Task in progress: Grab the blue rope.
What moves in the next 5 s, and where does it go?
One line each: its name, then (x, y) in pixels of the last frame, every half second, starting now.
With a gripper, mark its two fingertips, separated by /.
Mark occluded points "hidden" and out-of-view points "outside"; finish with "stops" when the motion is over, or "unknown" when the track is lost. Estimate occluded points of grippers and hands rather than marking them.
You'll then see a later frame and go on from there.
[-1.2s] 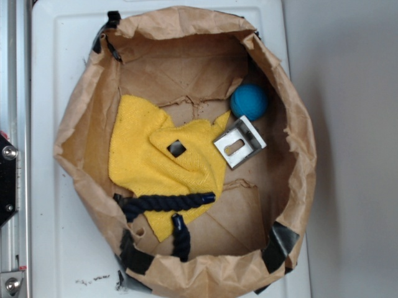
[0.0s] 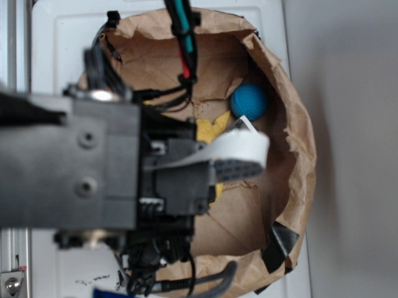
black robot gripper: (165, 140)/(165, 214) (170, 124)/(170, 186) (171, 121)/(171, 180) (171, 121)/(171, 180) (179, 126)/(179, 182) (177, 134)/(177, 186) (167, 133)/(169, 185) (152, 145)/(155, 197) (149, 162)/(151, 211) (160, 179)/(160, 216) (162, 187)/(162, 208)

